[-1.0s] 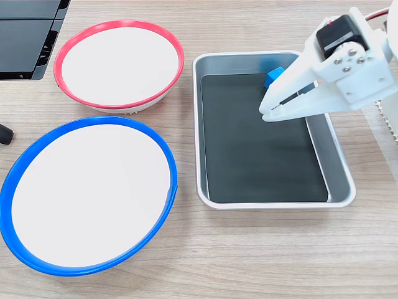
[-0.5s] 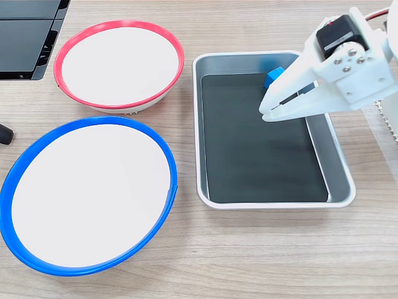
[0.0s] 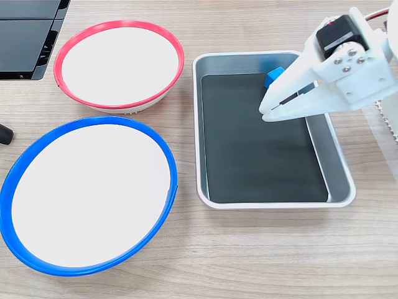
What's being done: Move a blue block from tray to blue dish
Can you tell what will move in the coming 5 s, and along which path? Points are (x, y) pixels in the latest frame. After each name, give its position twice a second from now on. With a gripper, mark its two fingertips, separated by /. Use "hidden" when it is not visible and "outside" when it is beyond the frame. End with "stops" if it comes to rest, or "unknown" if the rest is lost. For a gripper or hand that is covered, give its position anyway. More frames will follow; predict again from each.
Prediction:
blue block: (279, 82) (279, 82) (279, 82) (279, 82) (279, 82) (278, 81) (277, 80) (239, 74) (201, 67) (162, 96) (122, 148)
white gripper: (263, 118)/(260, 111) (263, 116)/(260, 110) (289, 45)/(288, 40) (303, 69)/(308, 39) (282, 74)/(268, 32) (281, 83)/(265, 50) (279, 91)/(262, 68) (235, 81)/(228, 64) (192, 72)/(194, 60) (155, 96)/(154, 94) (124, 144)/(111, 153)

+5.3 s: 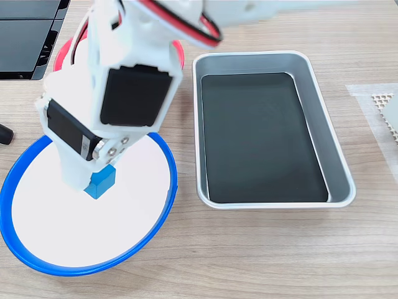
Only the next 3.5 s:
blue block: (98, 180) (113, 189) (94, 202) stops
white gripper: (105, 173)/(85, 188) (121, 181)/(102, 194) (111, 177)/(30, 223) (101, 51)/(89, 44) (239, 97)/(238, 88) (255, 108)/(253, 100) (261, 112)/(259, 105) (261, 112)/(259, 105)

